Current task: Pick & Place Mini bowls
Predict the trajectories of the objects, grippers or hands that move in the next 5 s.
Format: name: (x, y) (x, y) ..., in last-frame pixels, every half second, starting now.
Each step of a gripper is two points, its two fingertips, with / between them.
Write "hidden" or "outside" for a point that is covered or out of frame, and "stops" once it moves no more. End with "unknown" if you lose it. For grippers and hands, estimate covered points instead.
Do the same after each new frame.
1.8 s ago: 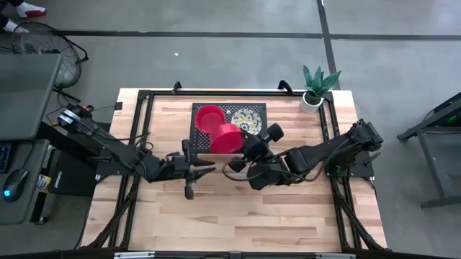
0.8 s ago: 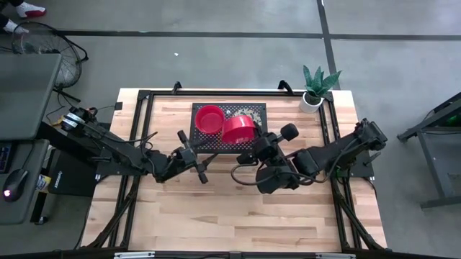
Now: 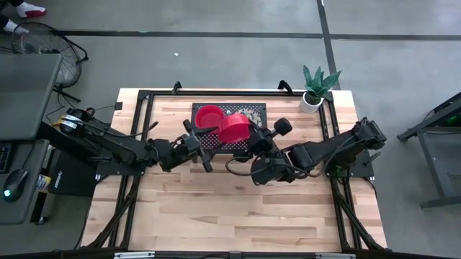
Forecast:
red mini bowl: (234, 128) (232, 126) (228, 122) (222, 120) (215, 119) (207, 122) (198, 132) (199, 130) (206, 120) (207, 114) (207, 115)
robot's left gripper: (220, 129)/(227, 143) (219, 128)/(224, 137) (217, 126)/(217, 126) (216, 125)/(216, 125) (211, 121)/(211, 121) (194, 112)/(194, 112) (187, 121)/(187, 121) (189, 118)/(189, 118) (196, 112)/(196, 112) (198, 108)/(198, 108) (199, 107)/(199, 107)
robot's right gripper: (249, 119)/(249, 119) (245, 118)/(245, 118) (243, 119)/(243, 119) (233, 132)/(238, 126) (248, 134)/(255, 123) (268, 140)/(274, 130) (269, 150)/(273, 139) (272, 159)/(275, 148) (275, 165)/(277, 154) (278, 163)/(280, 152) (278, 161)/(280, 150)

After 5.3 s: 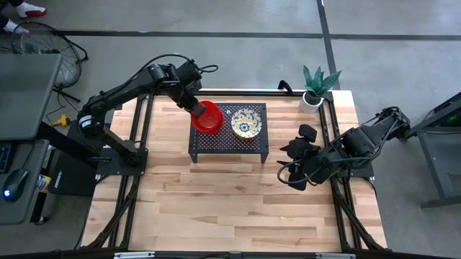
robot's left gripper: (196, 108)/(196, 108) (196, 111)/(196, 111) (196, 113)/(197, 113) (196, 106)/(199, 110) (193, 96)/(195, 100) (210, 109)/(210, 109) (198, 123)/(198, 124) (183, 136)/(183, 136) (180, 141)/(180, 142) stops
robot's right gripper: (278, 162)/(280, 151) (278, 161)/(280, 150) (278, 161)/(280, 150) (278, 161)/(281, 151) (285, 158)/(288, 148) (303, 148)/(306, 137) (302, 144)/(306, 136) (291, 142)/(295, 136) (285, 132)/(289, 128) (280, 126)/(284, 122) (280, 126)/(283, 122)

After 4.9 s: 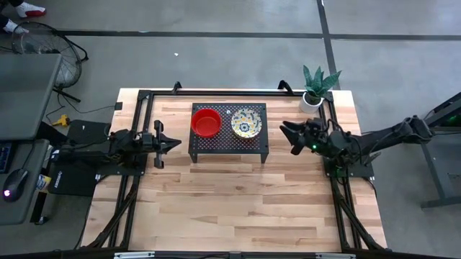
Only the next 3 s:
robot's right gripper: (279, 126)/(281, 122) (288, 129)/(289, 124) (292, 135)/(292, 129) (289, 141)/(289, 136) stops

